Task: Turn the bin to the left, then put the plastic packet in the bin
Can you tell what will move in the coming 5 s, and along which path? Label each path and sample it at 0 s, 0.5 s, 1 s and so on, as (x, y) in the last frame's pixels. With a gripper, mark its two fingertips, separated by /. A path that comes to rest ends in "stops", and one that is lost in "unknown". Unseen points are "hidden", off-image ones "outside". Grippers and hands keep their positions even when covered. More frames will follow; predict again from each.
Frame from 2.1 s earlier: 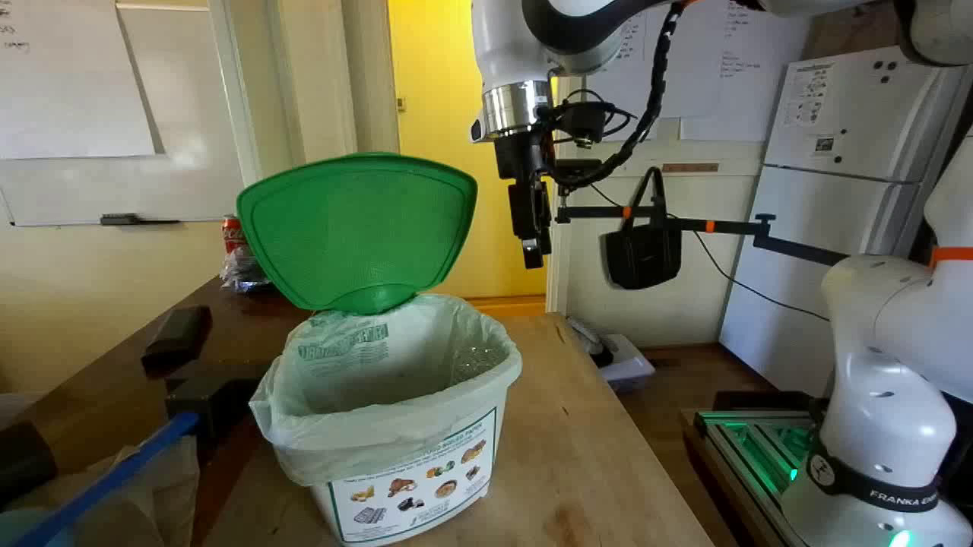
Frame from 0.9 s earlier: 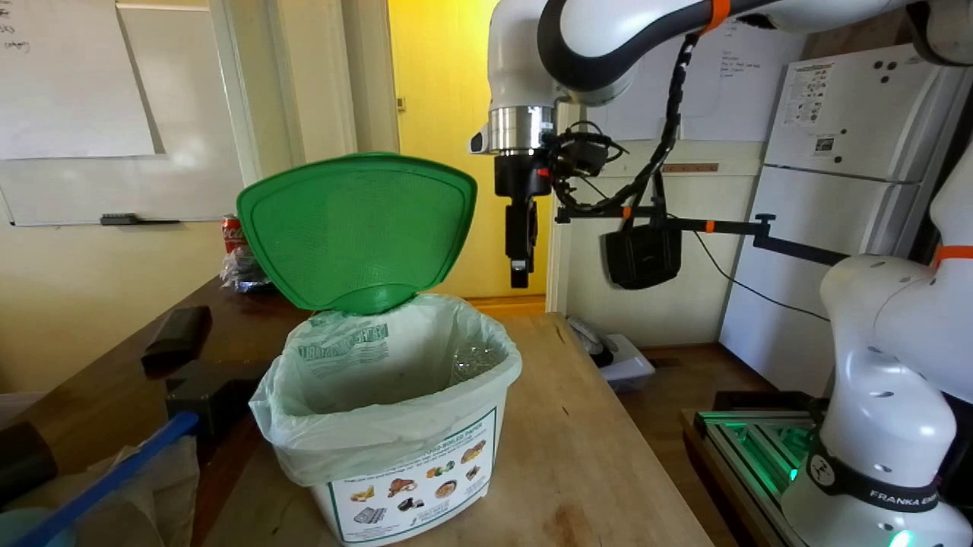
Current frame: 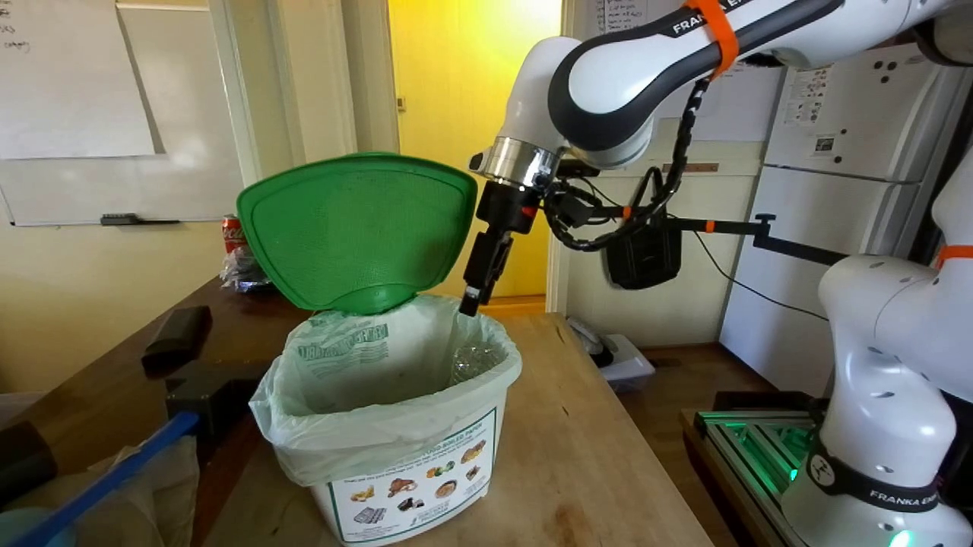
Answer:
white bin with green lid: (382, 362) (380, 363) (374, 363) (395, 361) (416, 360) (437, 357) (451, 356) stops
gripper: (480, 303)/(468, 315) (474, 323)/(466, 331) (476, 331)/(470, 339) (483, 320)/(483, 324) (471, 307)/(472, 311) (451, 300)/(453, 304) (440, 297)/(444, 302) (441, 295)/(460, 316) (446, 281)/(470, 309) (460, 257)/(473, 282) (481, 230)/(475, 249)

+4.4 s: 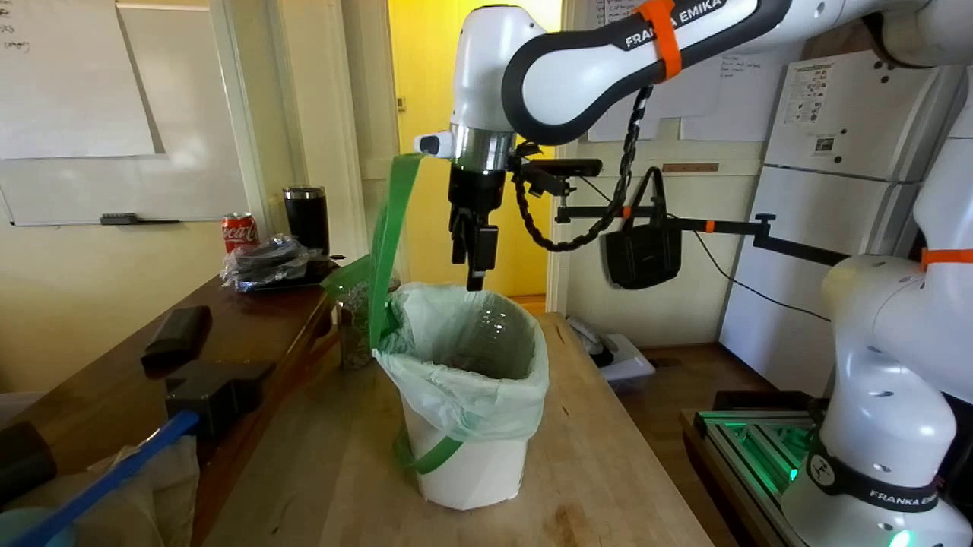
gripper: (458, 265)/(474, 291) (476, 233)/(474, 254) (487, 225)/(465, 236) (484, 220)/(447, 218) (476, 205)/(433, 193) (461, 218)/(418, 212) (450, 212)/(407, 205) (428, 223)/(387, 220) (410, 234)/(373, 236) (396, 240)/(360, 244) (387, 245)/(352, 248)

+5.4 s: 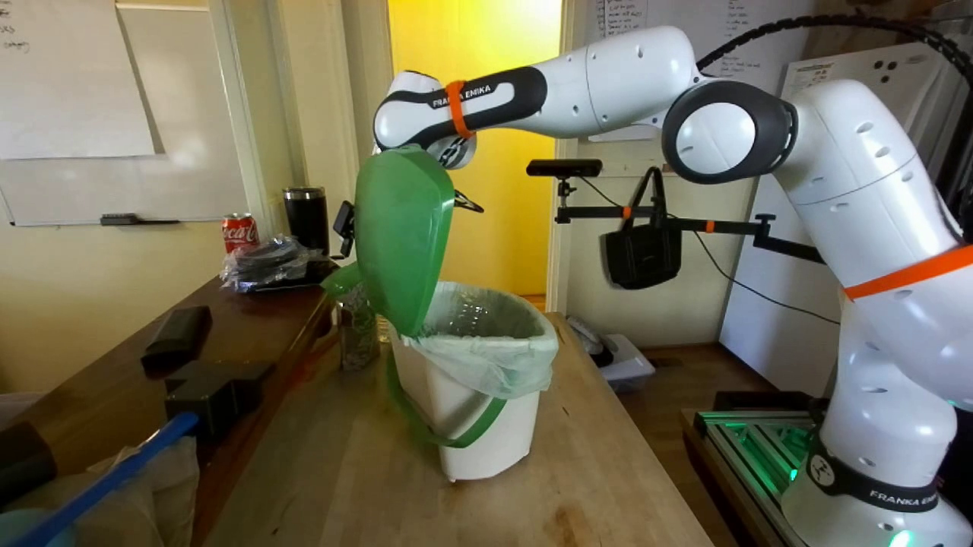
green and purple plastic packet: (363, 315) (362, 316) (361, 316) (360, 318) (361, 318) (362, 318) (363, 318) (369, 316) (382, 315) (398, 310) (414, 308)
gripper: (385, 255)/(347, 256) (385, 264)/(347, 265) (377, 267)/(338, 266) (366, 274)/(348, 274) (369, 272)/(341, 272) (368, 271)/(328, 269) (360, 282)/(340, 281) (369, 285)/(367, 285) (384, 285)/(382, 286) (403, 284)/(402, 285) (427, 283)/(425, 283)

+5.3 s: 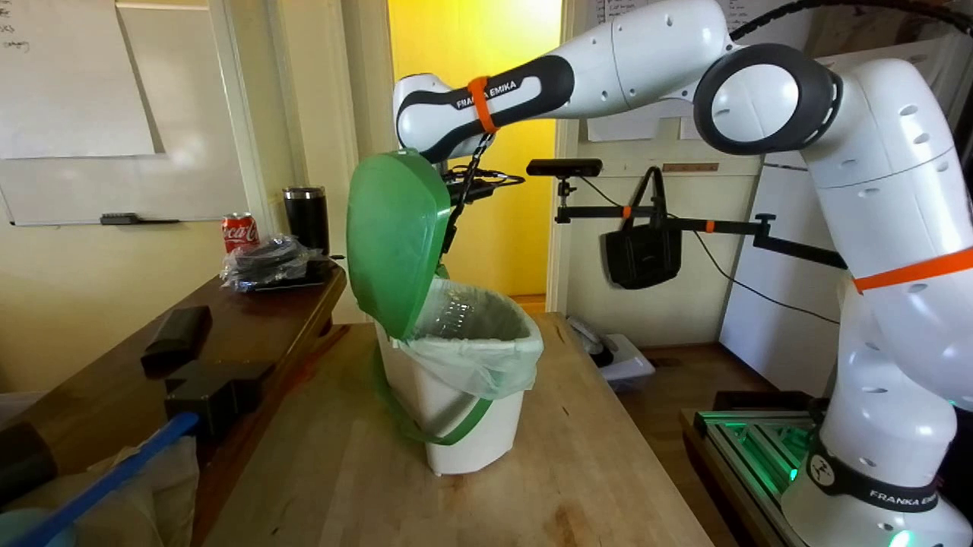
green and purple plastic packet: (423, 307) (435, 285) (447, 263) (447, 223) (439, 209) (435, 223) (435, 265) (436, 313) (436, 332) (435, 348) (435, 349)
gripper: (436, 276)/(435, 277) (446, 255)/(445, 255) (453, 222)/(452, 223) (454, 183)/(453, 184) (445, 165)/(444, 166) (437, 170)/(436, 171) (433, 196)/(432, 197) (437, 216)/(431, 217) (451, 197)/(427, 197) (468, 192)/(441, 191) (479, 203)/(460, 206)

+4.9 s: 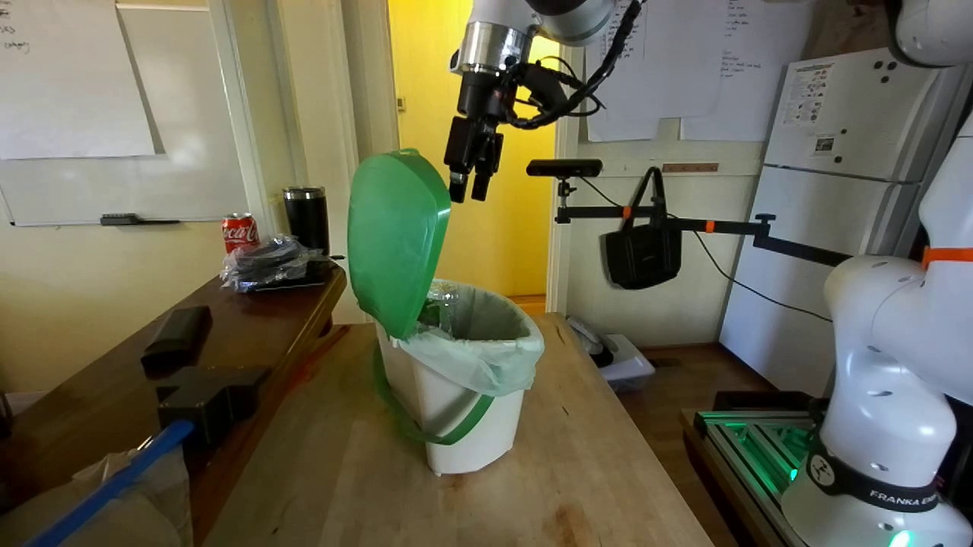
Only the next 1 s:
gripper: (477, 201)/(457, 203) (490, 213)/(483, 223) (504, 226)/(507, 239)

